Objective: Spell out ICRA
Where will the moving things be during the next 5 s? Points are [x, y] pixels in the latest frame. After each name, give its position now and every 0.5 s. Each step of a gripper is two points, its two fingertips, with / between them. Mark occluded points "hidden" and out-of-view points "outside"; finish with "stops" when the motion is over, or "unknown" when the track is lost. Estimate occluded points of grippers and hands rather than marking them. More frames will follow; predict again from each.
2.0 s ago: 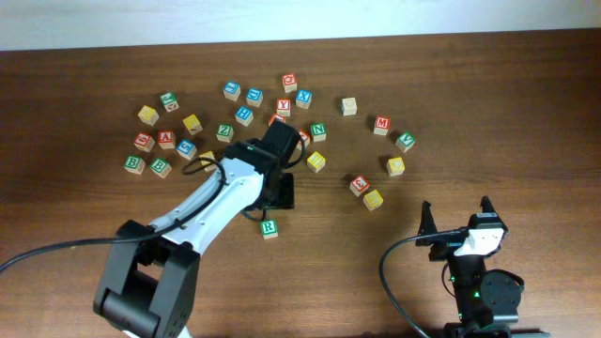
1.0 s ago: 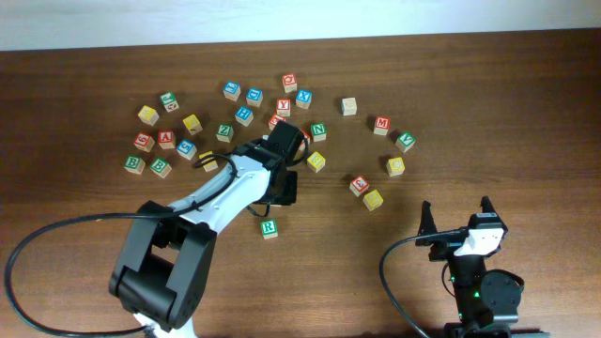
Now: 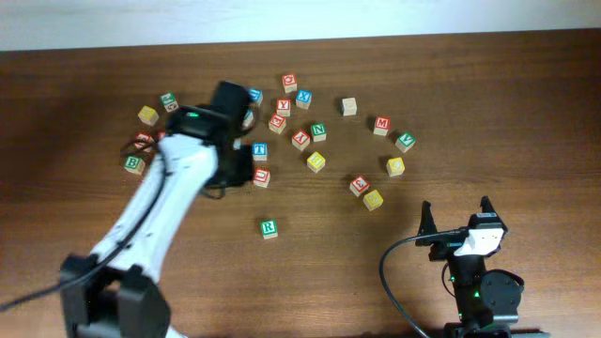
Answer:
green R block: [269, 229] [271, 228] [278, 229] [288, 230] [296, 230] [302, 231] [309, 231] stops
robot's left gripper: [230, 182]/[238, 181] [236, 248]/[244, 247] [244, 232]/[252, 230] [267, 230]/[275, 229] [267, 233]/[275, 233] [287, 236]/[294, 236] [246, 231]/[254, 230] [243, 237]/[262, 237] [182, 178]/[228, 162] [138, 191]/[181, 165] [144, 186]/[183, 157]

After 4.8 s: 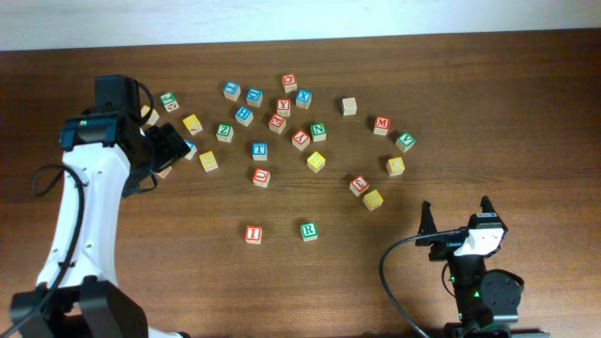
robot's left gripper: [139, 181]/[179, 152] [140, 180]/[178, 151] [171, 150]/[206, 123] [157, 157]/[196, 133] [114, 185]/[149, 153] [213, 166]/[253, 152] [241, 167]/[286, 169] [178, 191]/[223, 177] [153, 200]/[197, 181] stops
robot's right gripper: [426, 203]/[475, 201] [426, 203]/[475, 201] [426, 203]/[475, 201] [426, 203]/[475, 201] [426, 203]/[475, 201] [426, 203]/[475, 201] [426, 203]/[475, 201] [432, 202]/[482, 202] [382, 230]/[419, 202] [430, 207]/[494, 166] [388, 125]/[423, 117]

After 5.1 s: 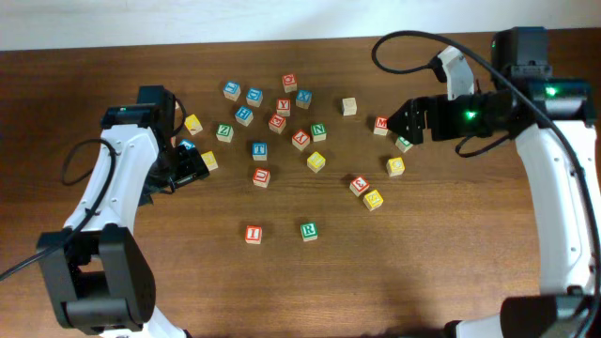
yellow C block: [395, 166] [395, 166] [395, 166] [395, 167] [396, 153] hidden hidden hidden hidden [283, 236] [283, 236]
robot's right gripper: [391, 123]/[429, 119] [377, 154]/[415, 148] [378, 176]/[408, 169] [385, 170]/[399, 168] [387, 162]/[393, 162] [354, 159]/[362, 156] [268, 227]/[276, 225] [278, 237]/[286, 236] [274, 239]/[289, 237] [276, 223]/[294, 222] [373, 129]/[416, 144]

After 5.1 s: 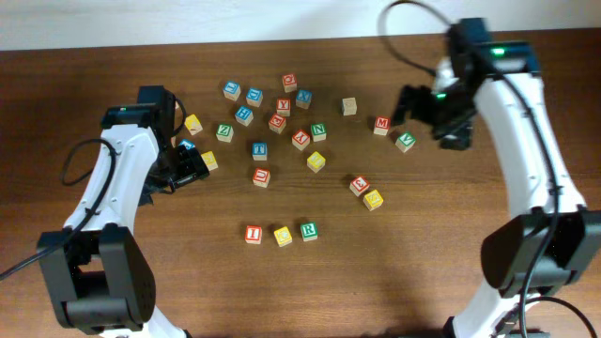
red A block: hidden hidden hidden hidden hidden [166, 139] hidden hidden hidden [168, 121] [252, 176]
robot's left gripper: [153, 200]/[197, 181] [153, 200]/[197, 181] [153, 200]/[197, 181] [153, 200]/[197, 181] [171, 193]/[212, 171] [129, 112]/[173, 106] [156, 136]/[181, 133] [162, 142]/[177, 140] [165, 139]/[172, 139] [164, 136]/[171, 136] [253, 171]/[259, 169]
robot's right gripper: [392, 123]/[434, 142] [438, 113]/[478, 137] [371, 144]/[412, 146] [420, 131]/[465, 140] stops

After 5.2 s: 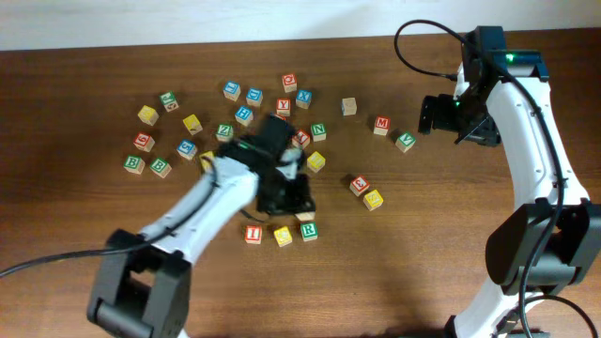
red A block: [305, 211] hidden hidden hidden hidden [337, 227] stops
robot's left gripper: [299, 208]/[306, 208] [342, 206]/[350, 206] [330, 225]/[342, 225] [326, 225]/[346, 225] [192, 191]/[243, 174] [168, 219]/[217, 200] [179, 215]/[226, 199] [181, 207]/[226, 192] [211, 212]/[211, 212] [236, 241]/[236, 241] [241, 237]/[241, 237]
robot's right gripper: [422, 131]/[468, 140] [422, 131]/[468, 140] [422, 131]/[468, 140] [422, 131]/[468, 140] [422, 131]/[468, 140] [412, 133]/[456, 145] [411, 172]/[456, 180] [411, 202]/[458, 202] [383, 219]/[383, 219] [366, 216]/[366, 216] [358, 217]/[358, 217]

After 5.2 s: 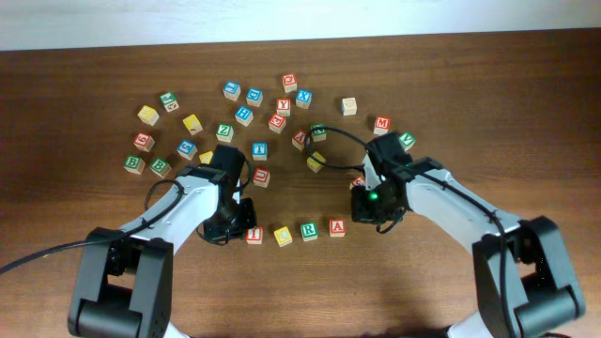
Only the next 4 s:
red I block: [254, 235] [269, 237] [270, 236] [274, 233] stops
red A block: [337, 227] [332, 229] [325, 231] [319, 234] stops
robot's left gripper: [242, 235]/[242, 235] [256, 240]/[256, 240] [259, 238]/[259, 238] [264, 234]/[264, 234] [263, 236]/[263, 236] [235, 210]/[235, 210] [269, 212]/[269, 212] [277, 219]/[277, 219] [275, 223]/[275, 223]
robot's right gripper: [355, 217]/[355, 217] [341, 228]/[341, 228] [333, 230]/[334, 230] [326, 236]/[327, 236] [328, 236]/[328, 236] [346, 214]/[346, 214] [361, 198]/[362, 198] stops

